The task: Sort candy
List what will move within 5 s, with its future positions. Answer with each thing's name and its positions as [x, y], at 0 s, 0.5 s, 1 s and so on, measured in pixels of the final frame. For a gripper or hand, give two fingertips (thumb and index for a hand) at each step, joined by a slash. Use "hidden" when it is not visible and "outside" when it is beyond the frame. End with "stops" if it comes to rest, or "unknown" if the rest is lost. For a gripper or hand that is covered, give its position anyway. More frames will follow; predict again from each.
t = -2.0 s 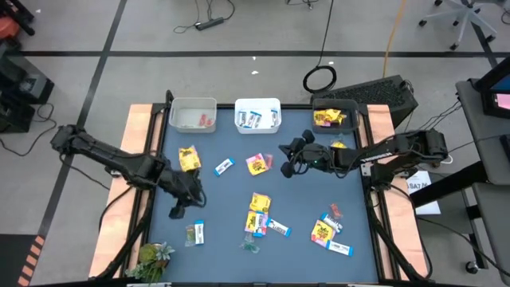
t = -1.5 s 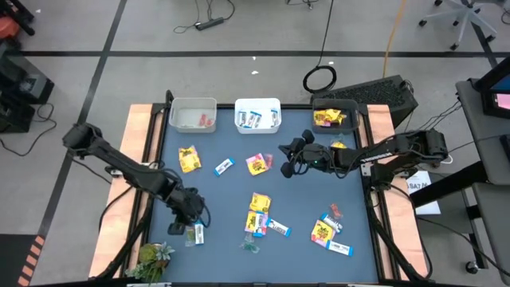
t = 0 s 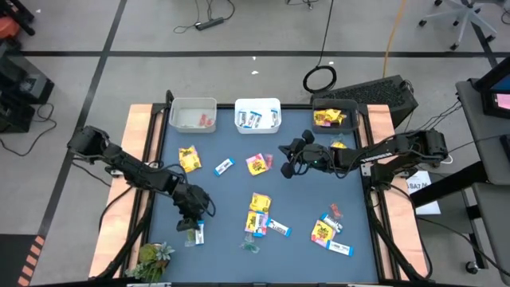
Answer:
blue and white candy bar: [199, 232] [205, 225] [217, 201] [238, 150] [252, 120] stops
yellow candy packet: [260, 203] [260, 203] [260, 203] [260, 203] [260, 203] [260, 203] [260, 203] [260, 203] [260, 202] [264, 185] [300, 133]
robot's left gripper: [200, 223]/[198, 231] [198, 228]/[198, 228] [223, 190]/[223, 190] [241, 129]/[241, 129] [248, 115]/[248, 115] [248, 111]/[249, 115] [252, 133]/[252, 139] [245, 151]/[245, 157] stops
robot's right gripper: [279, 147]/[279, 147] [279, 147]/[279, 147] [279, 147]/[279, 147] [279, 147]/[279, 147] [279, 147]/[279, 147] [279, 147]/[279, 147] [274, 167]/[274, 166] [267, 197]/[269, 188] [262, 208]/[264, 198] [263, 195]/[263, 194] [305, 136]/[305, 136]

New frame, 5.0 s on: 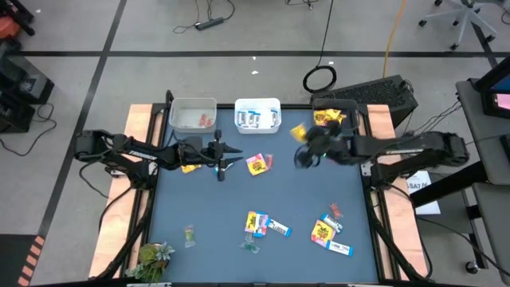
yellow candy packet: [300, 133] [321, 114] [321, 116] hidden [323, 118] [324, 119] hidden [322, 119] stops
robot's right gripper: [305, 136]/[305, 136] [327, 115]/[327, 115] [323, 119]/[324, 118] [321, 114]/[328, 112] [323, 118]/[323, 118] [330, 114]/[330, 114] [334, 116]/[334, 116] [320, 126]/[320, 126] [314, 185]/[315, 184] [328, 221]/[334, 214] [334, 232]/[340, 226]

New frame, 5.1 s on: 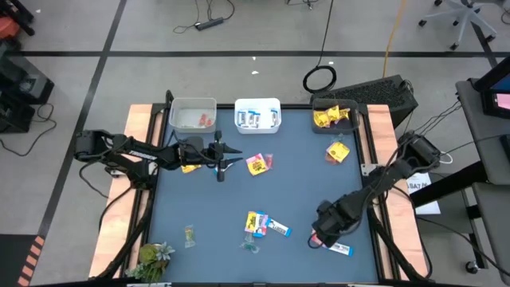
hand on the right: outside outside outside outside outside outside [288, 273]/[291, 265] [289, 282]/[292, 275] outside outside outside
robot's left gripper: [242, 153]/[243, 158] [242, 151]/[242, 156] [240, 146]/[241, 152] [239, 141]/[239, 146] [239, 141]/[239, 146] [239, 141]/[239, 146] [238, 142]/[239, 147] [240, 146]/[240, 151] [242, 149]/[243, 154] [254, 160]/[254, 161] [261, 164]/[261, 170]
robot's right gripper: [336, 235]/[342, 228] [343, 235]/[345, 233] [334, 226]/[334, 226] [297, 169]/[297, 169] [278, 116]/[278, 116] [268, 110]/[268, 110] [266, 113]/[267, 112] [268, 113]/[269, 110] [274, 124]/[274, 124] [287, 140]/[287, 140] [288, 144]/[288, 144]

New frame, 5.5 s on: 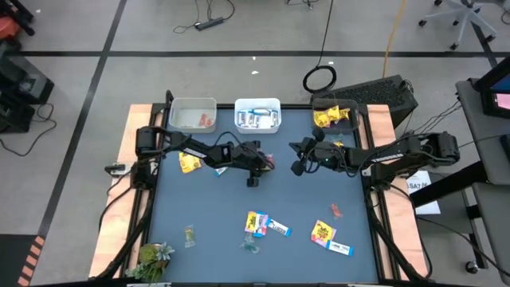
red candy in clear wrapper: [269, 160] [259, 147] [250, 133] [242, 122] hidden hidden hidden hidden hidden [197, 115] [197, 115]
robot's left gripper: [269, 162]/[269, 170] [269, 161]/[269, 166] [269, 155]/[269, 155] [233, 119]/[234, 120] [203, 112]/[204, 112] [205, 117]/[205, 118] [204, 113]/[207, 116] [197, 105]/[201, 108] [202, 138]/[204, 143] [200, 157]/[201, 162] [193, 159]/[194, 168]

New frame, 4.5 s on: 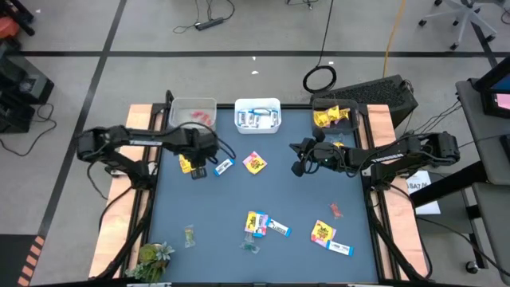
yellow and pink candy packet: [190, 159] [188, 160] [187, 160] [188, 161] [189, 161] [191, 161] [194, 160] [209, 163] [237, 168] [246, 170] [250, 173]
robot's left gripper: [200, 157]/[201, 162] [193, 159]/[194, 168] [193, 161]/[194, 166] [197, 164]/[197, 164] [196, 160]/[195, 169] [195, 159]/[195, 167] [196, 159]/[196, 161] [219, 157]/[219, 157] [245, 163]/[245, 163] [248, 169]/[248, 169] [248, 171]/[248, 171]
robot's right gripper: [290, 146]/[290, 146] [290, 146]/[290, 146] [290, 146]/[290, 146] [290, 146]/[290, 146] [290, 146]/[290, 146] [290, 146]/[290, 146] [290, 146]/[290, 146] [289, 147]/[289, 147] [277, 158]/[277, 158] [261, 169]/[261, 162] [256, 182]/[254, 173]

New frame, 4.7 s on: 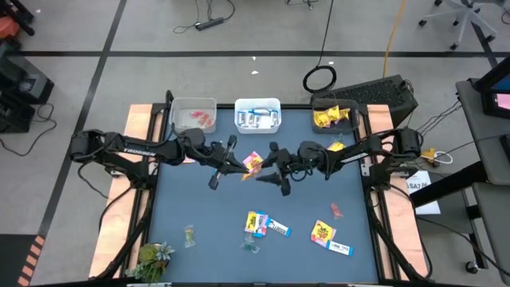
yellow and pink candy packet: [250, 171] [250, 174] [253, 170] [269, 142] [312, 115] hidden hidden [329, 110] stops
robot's left gripper: [247, 171]/[247, 171] [249, 168]/[249, 168] [246, 154]/[245, 161] [239, 151]/[239, 159] [238, 151]/[237, 159] [238, 152]/[237, 160] [238, 154]/[237, 162] [238, 154]/[237, 162] [238, 154]/[237, 162] [238, 155]/[237, 163] [237, 149]/[237, 157]
robot's right gripper: [256, 178]/[254, 168] [256, 179]/[254, 175] [255, 174]/[255, 174] [272, 144]/[272, 143] [326, 114]/[326, 114] [327, 112]/[327, 112] [327, 112]/[332, 111] [327, 129]/[336, 126] [332, 139]/[340, 137] [333, 141]/[341, 139] [330, 136]/[330, 136]

